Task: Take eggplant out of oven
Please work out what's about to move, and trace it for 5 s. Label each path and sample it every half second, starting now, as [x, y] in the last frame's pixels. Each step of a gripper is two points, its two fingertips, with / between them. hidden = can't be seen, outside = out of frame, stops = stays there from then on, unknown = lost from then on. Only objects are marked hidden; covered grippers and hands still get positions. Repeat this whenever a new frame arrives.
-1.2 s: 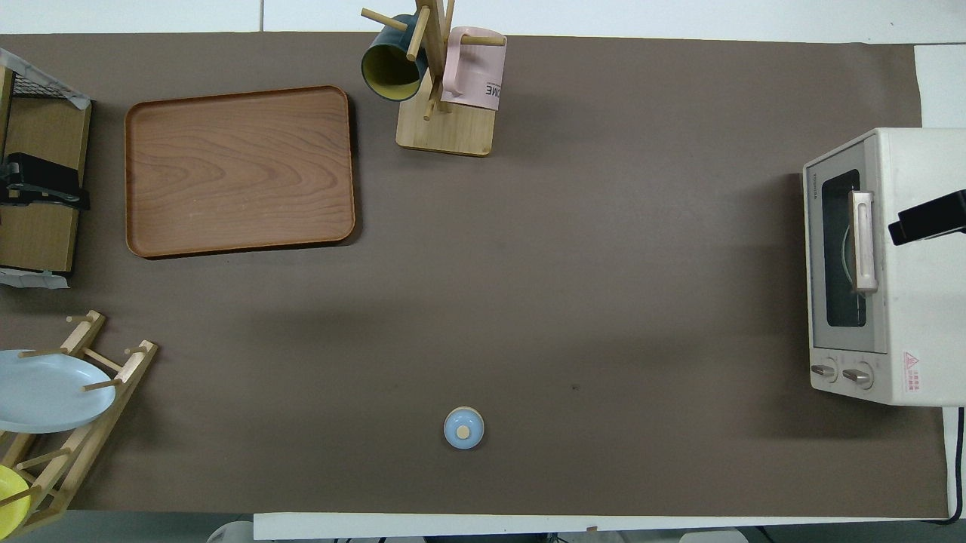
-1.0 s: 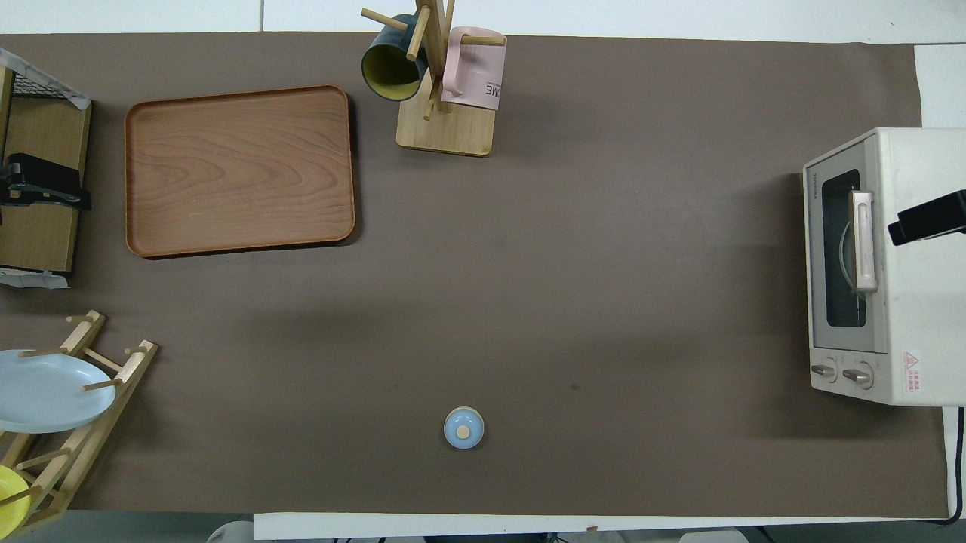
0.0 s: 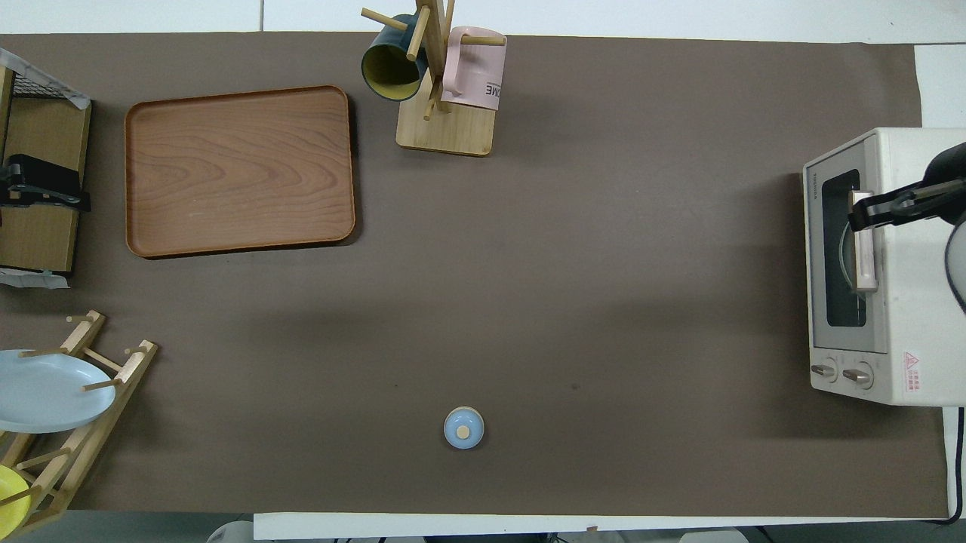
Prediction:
toaster oven door: [845, 246] [845, 246] [843, 246] [795, 250] [770, 255] stops
light green plate: [847, 255] [847, 255] [847, 255] [847, 255] [847, 255] [847, 255] hidden hidden hidden [572, 252] [497, 263]
dark purple eggplant: hidden hidden hidden hidden hidden [838, 267] hidden hidden hidden [580, 252] [500, 266]
robot's right gripper: [878, 221]/[857, 225] [873, 228]/[873, 228] [868, 230]/[867, 231] [752, 228]/[751, 228] [706, 229]/[704, 229] [708, 223]/[671, 226] [800, 245]/[756, 247] [791, 252]/[774, 255] [696, 246]/[694, 247] [488, 259]/[487, 259] [436, 264]/[415, 266]

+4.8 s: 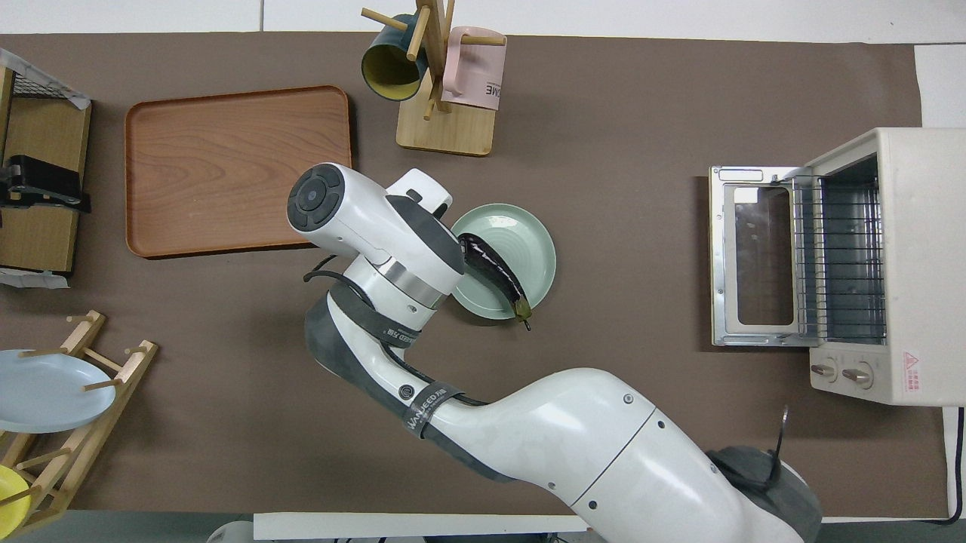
toaster oven door: [764, 256] [764, 256] [764, 256] [764, 256] [788, 252] [830, 247] [845, 246] stops
dark purple eggplant: [492, 271] [506, 262] [513, 258] [516, 256] [516, 256] [516, 256] [516, 256] [399, 223] [256, 179] [235, 176] [235, 176]
robot's left gripper: [77, 203]/outside [79, 207]/outside [294, 217]/[230, 239] [508, 246]/[456, 264] [525, 233]/[489, 245] [521, 237]/[486, 249] [510, 245]/[490, 252] [412, 214]/[390, 221] [245, 158]/[222, 157] [229, 162]/[173, 159] [82, 202]/outside
robot's right gripper: [446, 266]/[443, 266] [459, 242]/[429, 243] [651, 218]/[647, 218] [701, 243]/[699, 244] [747, 237]/[745, 238] [859, 238]/[849, 241] outside/[902, 223] outside/[915, 224] outside/[897, 223] outside/[907, 226] outside/[916, 232]

